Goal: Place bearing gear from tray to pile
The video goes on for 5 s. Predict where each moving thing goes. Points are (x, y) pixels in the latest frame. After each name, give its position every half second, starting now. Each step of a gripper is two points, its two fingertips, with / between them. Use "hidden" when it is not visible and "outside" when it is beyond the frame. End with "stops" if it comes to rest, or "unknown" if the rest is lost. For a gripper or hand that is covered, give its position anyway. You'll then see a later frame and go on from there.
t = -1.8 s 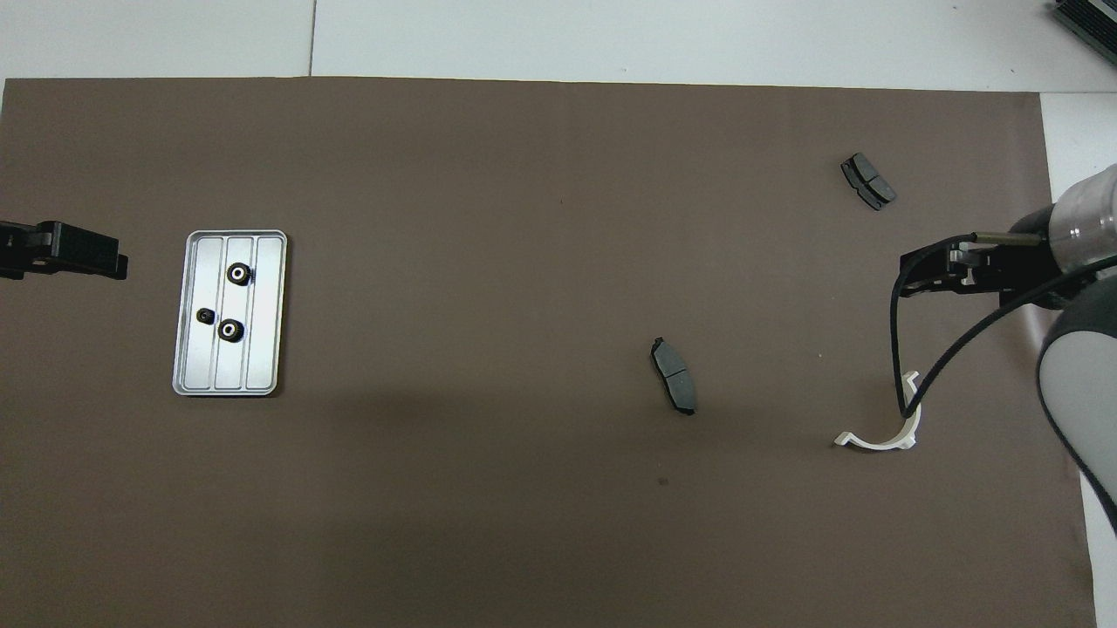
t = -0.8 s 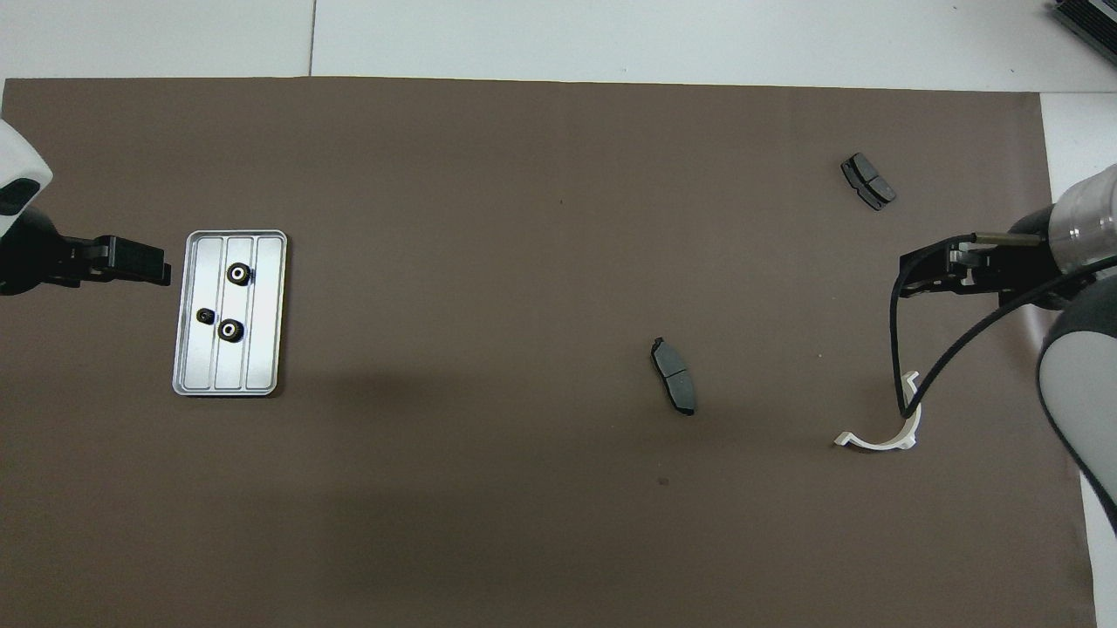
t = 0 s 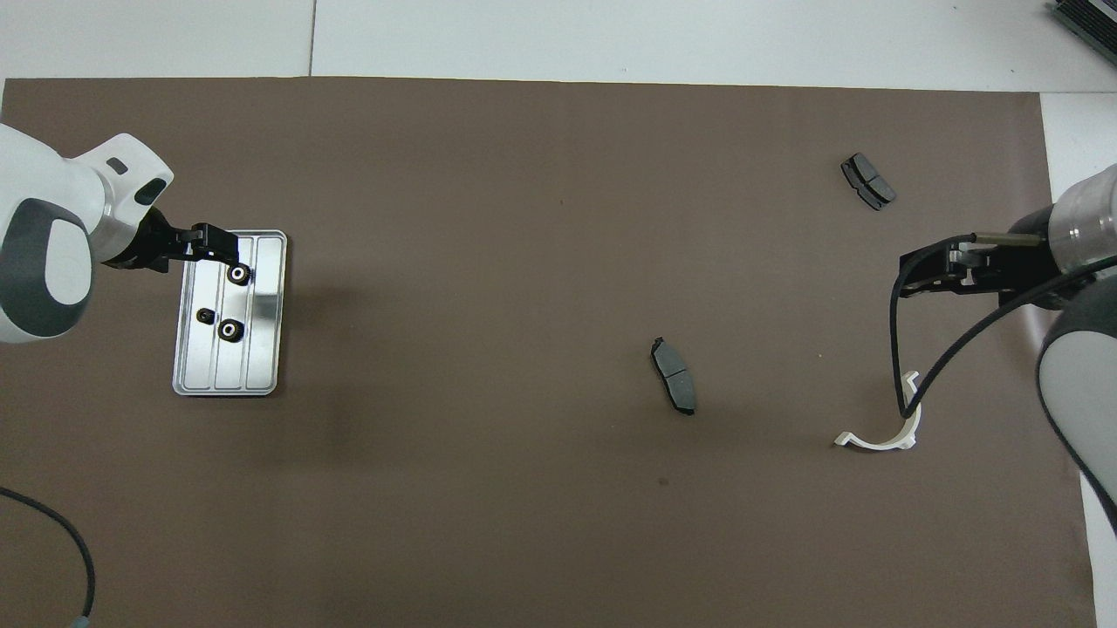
robot's left gripper: (230, 257)/(164, 263) (222, 286)/(167, 295) (223, 302)/(176, 309) (221, 307)/(186, 313) (218, 309)/(192, 314) (217, 311)/(195, 314) (214, 312)/(199, 314) (227, 291)/(211, 294) (346, 280)/(330, 284) (485, 322)/(469, 326) (517, 332)/(472, 339)

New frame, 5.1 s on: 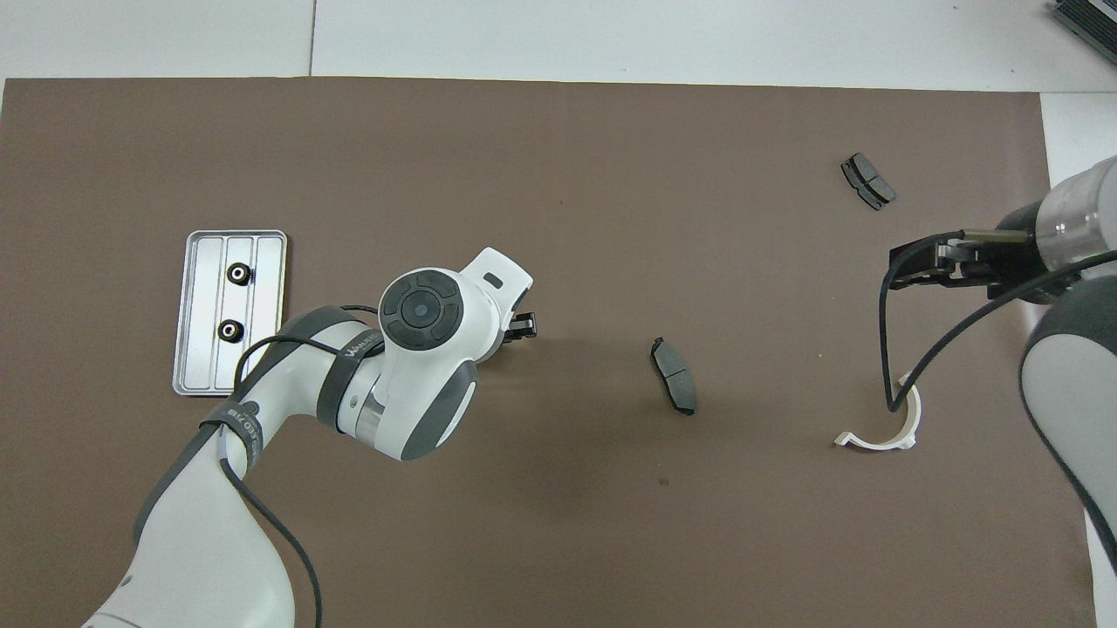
black bearing gear: (239, 274) hidden (239, 274) (239, 274) (239, 274) (239, 274) (239, 274) (251, 260) (314, 257) (418, 274) (504, 315)
robot's left gripper: (513, 326)/(467, 334) (365, 258)/(320, 267) (255, 256)/(211, 259) (254, 263)/(213, 266) (258, 265)/(221, 267) (256, 267)/(226, 269) (253, 267)/(231, 268) (260, 253)/(237, 254) (323, 248)/(301, 252) (422, 260)/(400, 266) (507, 307)/(485, 311)
robot's right gripper: (984, 285)/(893, 277) (812, 284)/(729, 280) (641, 315)/(569, 310) (558, 344)/(494, 341) (527, 331)/(469, 328) (524, 331)/(473, 328) (517, 339)/(474, 338) (509, 336)/(475, 335) (500, 334)/(485, 333) (560, 265)/(545, 263) (687, 197)/(672, 195)

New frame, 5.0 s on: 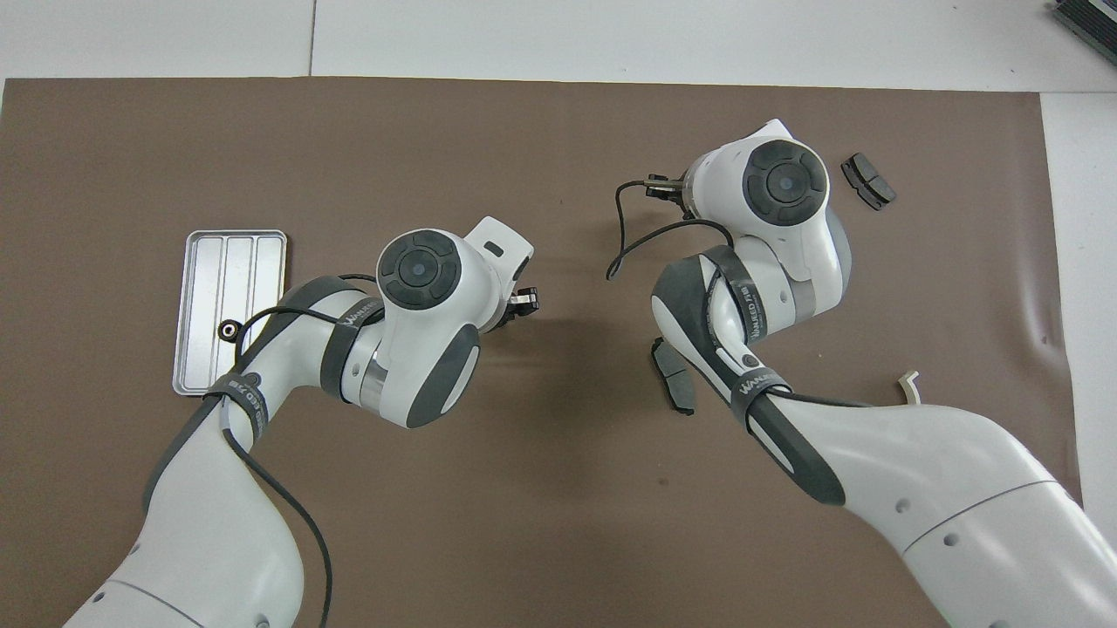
black bearing gear: (230, 330) (230, 330) (230, 330) (230, 330) (230, 330) (230, 330) (230, 330) (248, 300) (304, 284) (389, 288) hidden
robot's left gripper: (508, 308)/(486, 312) (525, 315)/(474, 323) (376, 263)/(326, 273) (247, 276)/(197, 280) (252, 312)/(205, 314) (250, 323)/(214, 324) (244, 323)/(222, 324) (240, 291)/(217, 292) (318, 273)/(295, 277) (434, 280)/(410, 287) (486, 277)/(464, 283)
robot's right gripper: (690, 197)/(675, 194) (746, 200)/(732, 197) (764, 210)/(727, 203) (710, 219)/(652, 208) (588, 277)/(526, 266) (546, 318)/(486, 311) (536, 331)/(483, 327) (531, 340)/(488, 336) (521, 337)/(499, 336) (533, 320)/(510, 317) (624, 269)/(601, 264)

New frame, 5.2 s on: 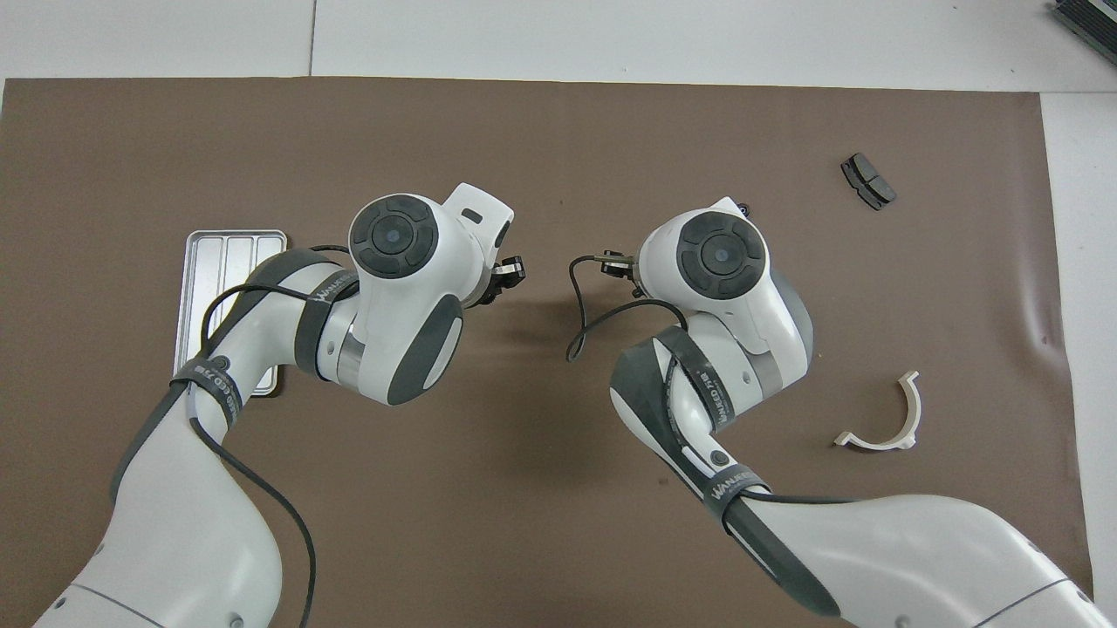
robot's left gripper: (494, 283)/(472, 289) (526, 322)/(495, 328) (438, 248)/(382, 263) (202, 226)/(136, 234) (133, 225)/(51, 229) (149, 229)/(56, 235) (161, 279)/(70, 284) (146, 277)/(53, 283) (141, 262)/(48, 268) (150, 265)/(56, 269) (161, 269)/(67, 271)
robot's right gripper: (656, 276)/(633, 272) (742, 315)/(719, 314) (783, 364)/(760, 367) (792, 374)/(740, 381) (698, 328)/(633, 329) (575, 313)/(511, 308) (551, 323)/(491, 319) (540, 333)/(496, 332) (533, 333)/(507, 332) (546, 307)/(523, 306) (685, 267)/(662, 268)

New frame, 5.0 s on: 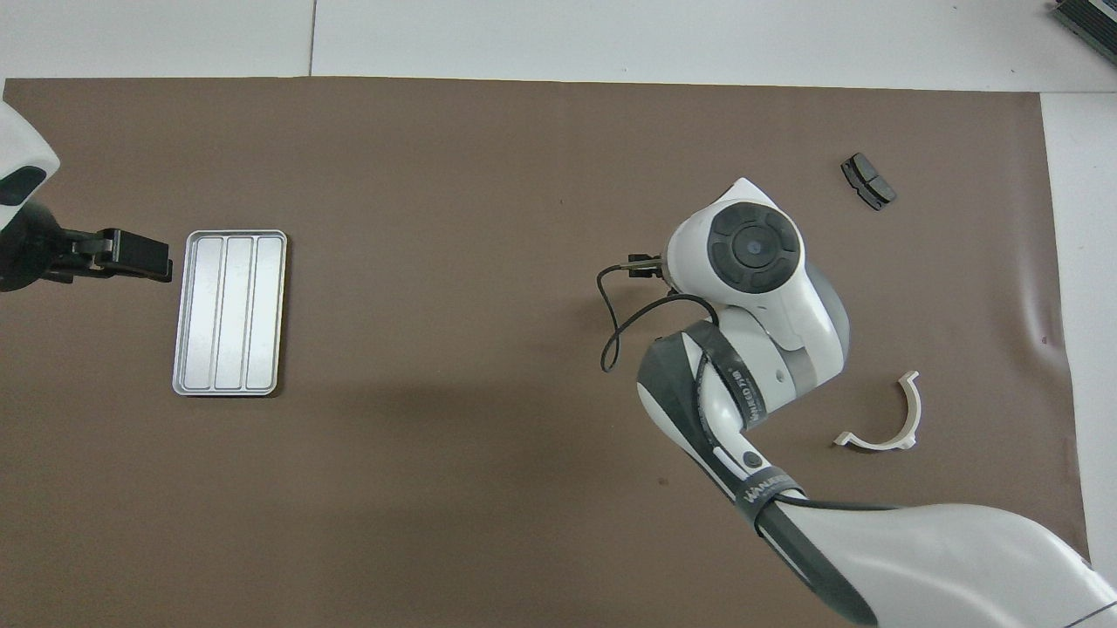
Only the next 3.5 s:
robot's right gripper: (690, 268)/(666, 269) (813, 303)/(791, 308) (859, 335)/(837, 340) (887, 320)/(826, 330) (928, 269)/(854, 267) (1002, 264)/(914, 259) (1025, 290)/(932, 284) (1025, 299)/(932, 294)

